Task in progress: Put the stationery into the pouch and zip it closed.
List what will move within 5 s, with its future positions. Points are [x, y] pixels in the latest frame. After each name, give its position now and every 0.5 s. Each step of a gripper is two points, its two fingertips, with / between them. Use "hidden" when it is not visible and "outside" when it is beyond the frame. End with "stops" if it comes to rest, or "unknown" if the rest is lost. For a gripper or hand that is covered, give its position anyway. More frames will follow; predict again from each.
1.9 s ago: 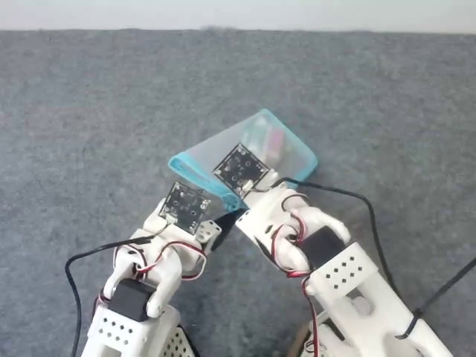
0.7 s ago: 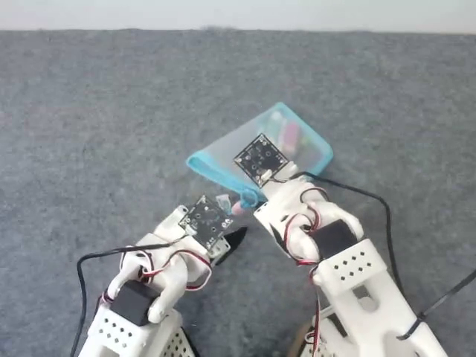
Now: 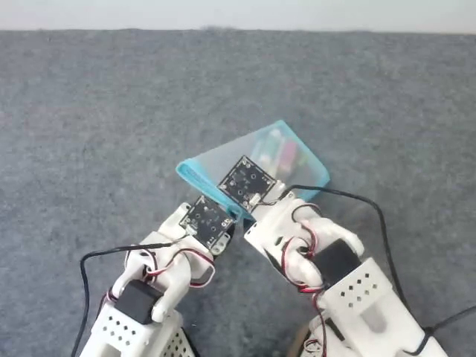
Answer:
translucent blue-trimmed zipper pouch: [256, 170] [259, 166] [252, 166] [246, 166] [239, 167] [242, 166] [241, 167] [255, 178] [284, 206] [284, 212] [277, 211]
left gripper: [222, 208]/[233, 219] [202, 193]/[210, 199] [198, 187]/[207, 194] [193, 181]/[203, 189] [189, 175]/[200, 184] [202, 178]/[213, 189] [202, 180]/[212, 191] [197, 178]/[208, 188] [174, 167]/[186, 175] [175, 167]/[186, 174] [181, 168]/[192, 176]
right gripper: [244, 205]/[251, 200] [251, 199]/[257, 194] [250, 200]/[268, 186] [249, 201]/[279, 178] [248, 202]/[289, 170] [236, 209]/[277, 172] [223, 196]/[254, 162] [238, 196]/[248, 188] [252, 200]/[260, 193] [244, 202]/[255, 193] [230, 204]/[245, 191]

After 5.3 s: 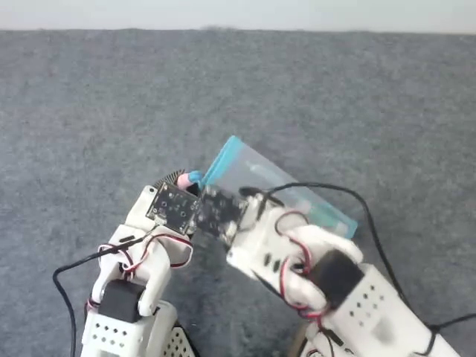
translucent blue-trimmed zipper pouch: [273, 211] [274, 205] [276, 208] [276, 208] [276, 205] [287, 174] [283, 181] [275, 199] [274, 203] [274, 203] [283, 195]
left gripper: [184, 170]/[196, 178] [185, 170]/[196, 178] [185, 170]/[196, 178] [187, 176]/[198, 183] [187, 178]/[198, 184] [187, 178]/[198, 185] [187, 179]/[198, 185] [187, 179]/[199, 186] [187, 179]/[199, 186] [187, 179]/[199, 186] [188, 179]/[216, 195]
right gripper: [222, 205]/[239, 190] [217, 246]/[242, 225] [274, 196]/[282, 190] [248, 207]/[256, 199] [223, 224]/[244, 199] [243, 191]/[253, 180] [253, 196]/[261, 189] [258, 214]/[267, 206] [236, 226]/[255, 210] [223, 242]/[246, 206] [267, 222]/[279, 209]

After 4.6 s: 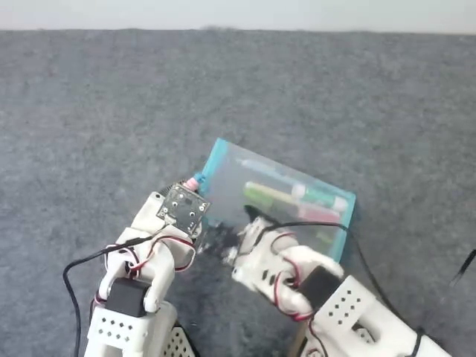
translucent blue-trimmed zipper pouch: [274, 203] [285, 193] [285, 193] [288, 188] [285, 168] [283, 151] [283, 145] stops
left gripper: [187, 179]/[199, 186] [188, 178]/[221, 197] [181, 176]/[216, 192] [178, 174]/[213, 190] [178, 174]/[213, 190] [152, 168]/[189, 176] [117, 160]/[157, 158] [117, 160]/[157, 158] [117, 160]/[157, 158] [123, 159]/[163, 159] [124, 159]/[164, 159]
right gripper: [222, 246]/[245, 205] [278, 216]/[287, 210] [287, 227]/[295, 221] [306, 217]/[313, 212] [326, 179]/[333, 174] [321, 148]/[330, 144] [296, 140]/[307, 136] [245, 167]/[262, 161] [231, 179]/[250, 177] [224, 189]/[243, 188] [235, 189]/[246, 188]

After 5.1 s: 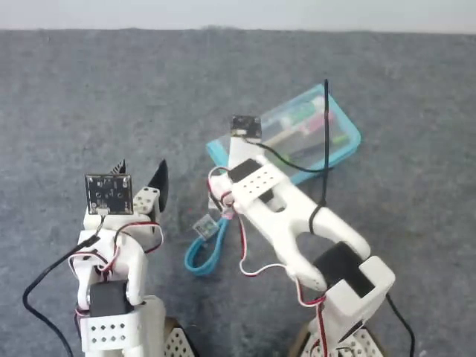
translucent blue-trimmed zipper pouch: [283, 144] [300, 130] [301, 145] [300, 162] [298, 179] [295, 183] [293, 183] [292, 182] [280, 203] [276, 206] [271, 191]
left gripper: [124, 159]/[164, 159] [124, 159]/[164, 159] [152, 168]/[196, 177] [174, 171]/[220, 186] [184, 166]/[228, 183] [181, 169]/[229, 190] [179, 172]/[231, 195] [181, 166]/[229, 188] [182, 167]/[220, 194] [188, 174]/[207, 192] [195, 177]/[199, 185]
right gripper: [239, 188]/[248, 187] [272, 179]/[280, 176] [288, 190]/[296, 186] [296, 208]/[303, 203] [287, 228]/[295, 223] [281, 229]/[289, 223] [279, 228]/[287, 222] [279, 228]/[286, 222] [265, 250]/[272, 243] [262, 253]/[269, 246] [244, 243]/[252, 236]

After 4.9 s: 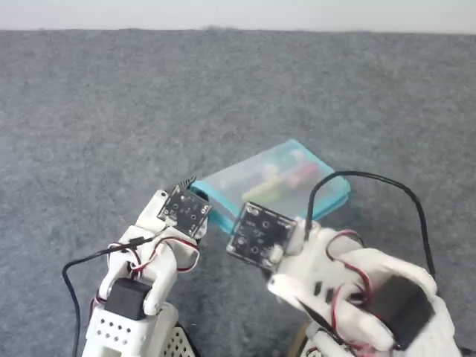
translucent blue-trimmed zipper pouch: [273, 192] [266, 187] [229, 168] [229, 168] [228, 167] [226, 165] [225, 164] [225, 164] [228, 153] [235, 128] [235, 151]
left gripper: [196, 177]/[200, 185] [192, 179]/[197, 185] [162, 173]/[170, 177] [162, 172]/[170, 177] [162, 172]/[169, 177] [162, 172]/[169, 177] [161, 172]/[169, 177] [161, 171]/[169, 177] [158, 170]/[177, 177] [152, 168]/[196, 179] [183, 175]/[229, 199]
right gripper: [258, 243]/[266, 237] [187, 241]/[196, 232] [219, 242]/[249, 208] [240, 232]/[280, 185] [245, 227]/[288, 172] [226, 231]/[264, 172] [218, 231]/[252, 171] [220, 218]/[244, 182] [227, 194]/[237, 182] [242, 158]/[250, 152] [239, 176]/[247, 170]

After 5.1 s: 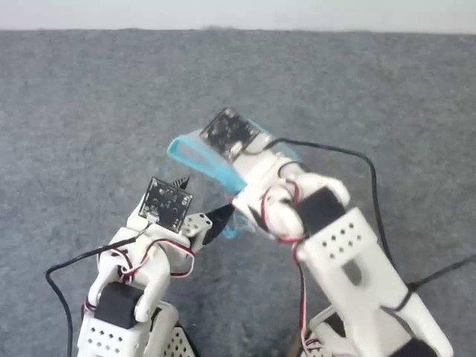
translucent blue-trimmed zipper pouch: [235, 155] [231, 159] [230, 159] [210, 155] [227, 154] [230, 155] [230, 155] [226, 155] [224, 162] [231, 167] [230, 167]
left gripper: [190, 176]/[236, 203] [190, 179]/[211, 193] [175, 176]/[187, 181] [147, 164]/[160, 169] [186, 176]/[197, 186] [199, 183]/[210, 194] [200, 185]/[210, 196] [189, 183]/[199, 193] [195, 181]/[205, 193] [222, 190]/[232, 202] [222, 190]/[232, 202]
right gripper: [239, 179]/[246, 173] [230, 191]/[238, 186] [228, 197]/[236, 191] [237, 200]/[250, 188] [219, 227]/[244, 201] [221, 232]/[244, 193] [218, 232]/[241, 185] [210, 224]/[236, 170] [219, 223]/[245, 176] [241, 208]/[263, 165] [237, 202]/[247, 184]

